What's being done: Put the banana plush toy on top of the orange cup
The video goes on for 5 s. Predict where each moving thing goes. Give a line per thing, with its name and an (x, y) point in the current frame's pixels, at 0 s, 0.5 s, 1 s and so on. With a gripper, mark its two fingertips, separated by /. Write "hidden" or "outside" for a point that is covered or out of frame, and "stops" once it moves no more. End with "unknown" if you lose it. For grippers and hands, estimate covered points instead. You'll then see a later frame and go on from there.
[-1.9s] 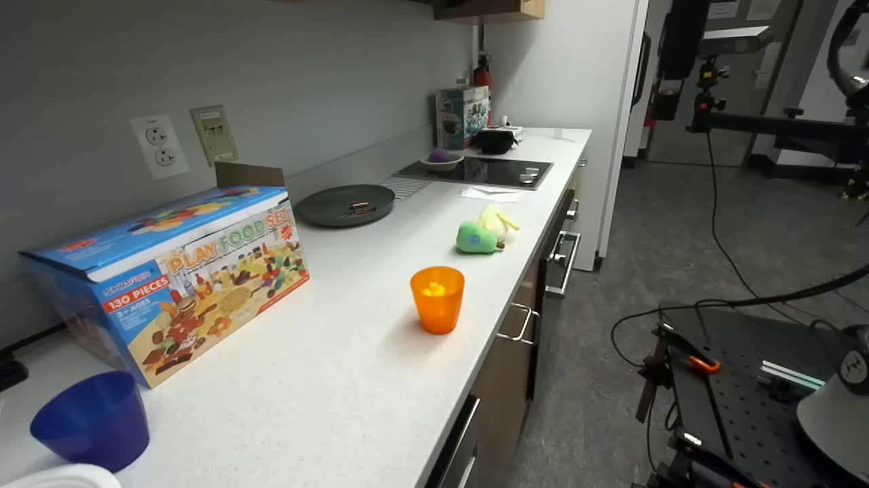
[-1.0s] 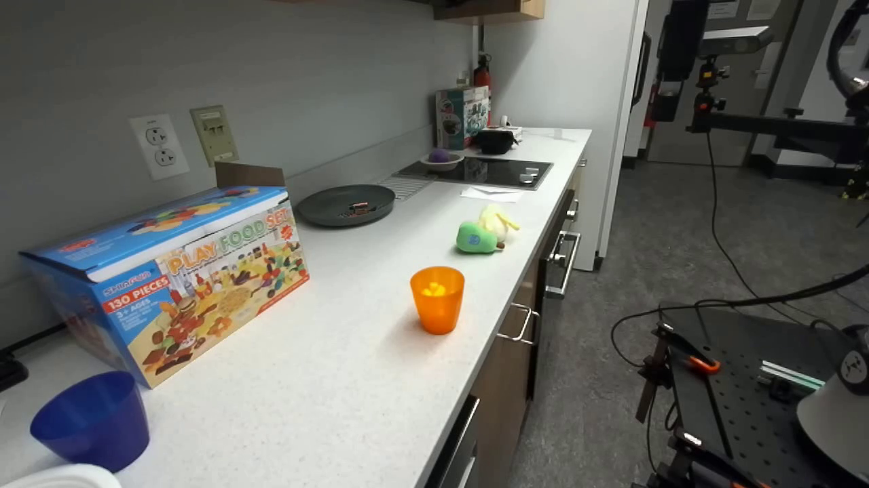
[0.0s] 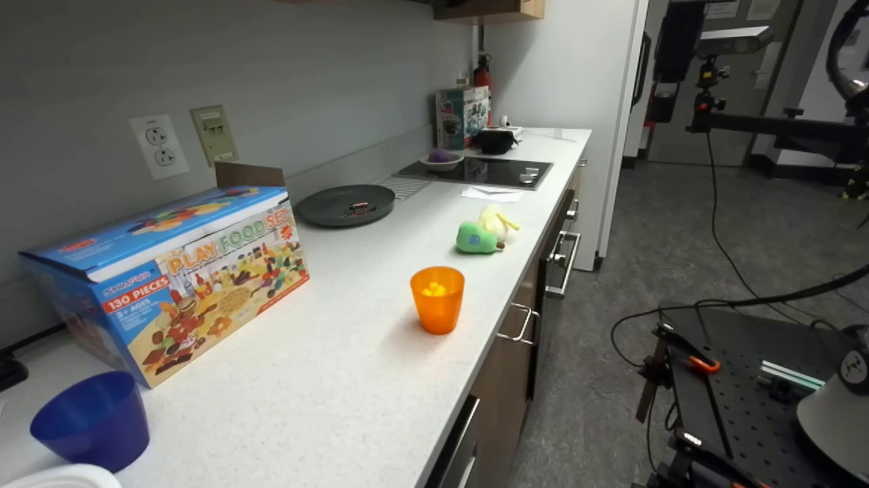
gripper: (661, 106)/(656, 120) (659, 105)/(640, 118) (660, 106)/(635, 119) stops

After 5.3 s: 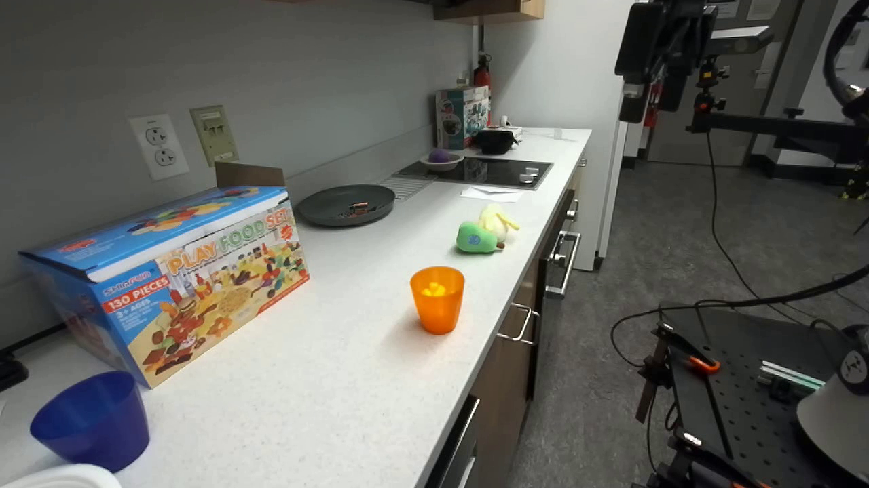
gripper: (665, 108)/(630, 119) (663, 108)/(630, 119) (658, 107)/(635, 119) (658, 107)/(635, 119) (658, 107)/(635, 119) (658, 107)/(635, 119) (654, 106)/(631, 117) (656, 106)/(631, 118) (602, 100)/(566, 107) (582, 102)/(545, 108) (585, 103)/(547, 110)

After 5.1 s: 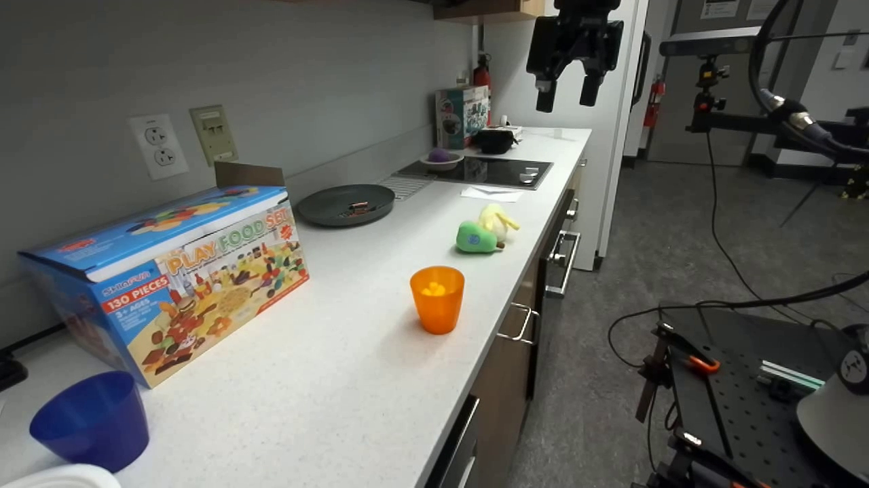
gripper: (586, 104)/(546, 110) (590, 105)/(542, 111) (589, 136)/(553, 147) (588, 137)/(553, 149) (588, 137)/(553, 149) (588, 137)/(553, 149) (588, 138)/(553, 150) (563, 144)/(528, 155) (534, 157)/(498, 167) (529, 171)/(491, 179) (533, 188)/(495, 195)

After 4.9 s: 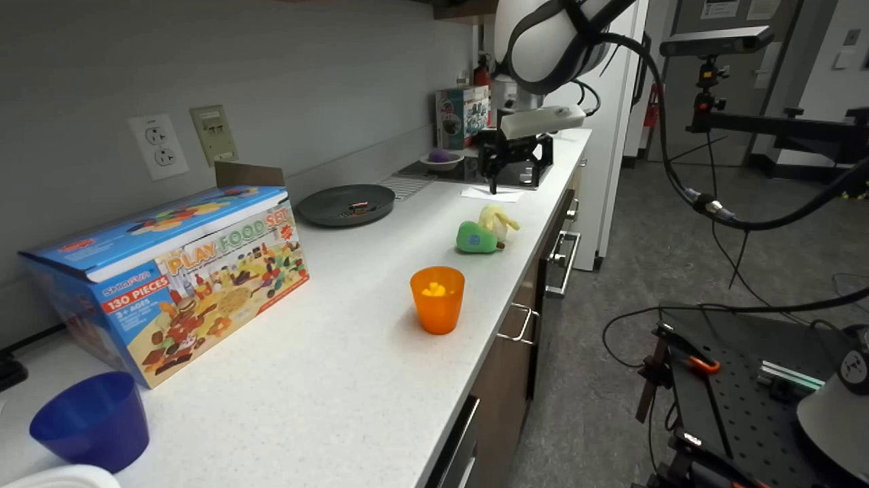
banana plush toy: (497, 222) (497, 222) (497, 222) (497, 222) (495, 214) (488, 193) (476, 185) (461, 190) (475, 219) (498, 242) (488, 245)
gripper: (533, 183)/(495, 191) (524, 198)/(487, 205) (511, 208)/(475, 214) (506, 214)/(475, 220) (499, 212)/(488, 214) (488, 184)/(484, 185) (476, 175)/(471, 175) (459, 181)/(455, 182) (471, 213)/(467, 215) (499, 238)/(495, 239) (497, 241)/(492, 242)

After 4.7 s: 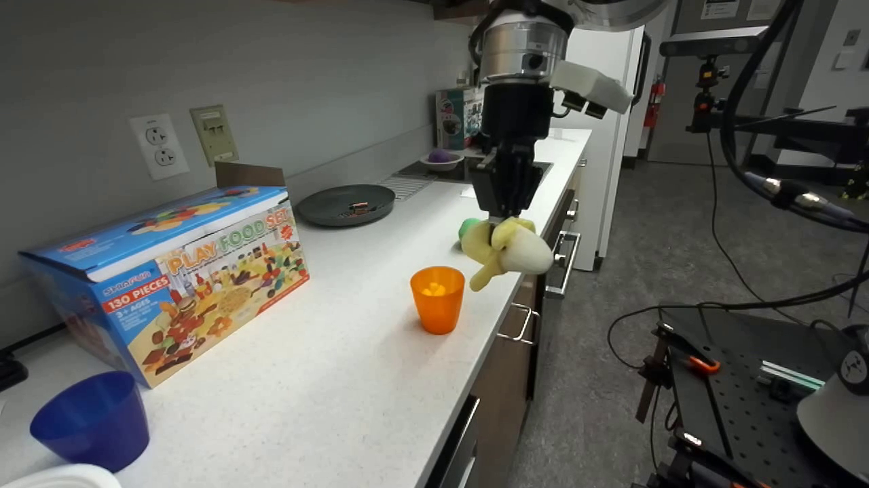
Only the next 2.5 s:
banana plush toy: (506, 249) (473, 240) (448, 243) (452, 246) (457, 253) (458, 258)
gripper: (504, 242)/(499, 244) (478, 237)/(473, 238) (443, 235)/(438, 236) (453, 243)/(445, 245) (467, 234)/(437, 244) (470, 229)/(433, 240)

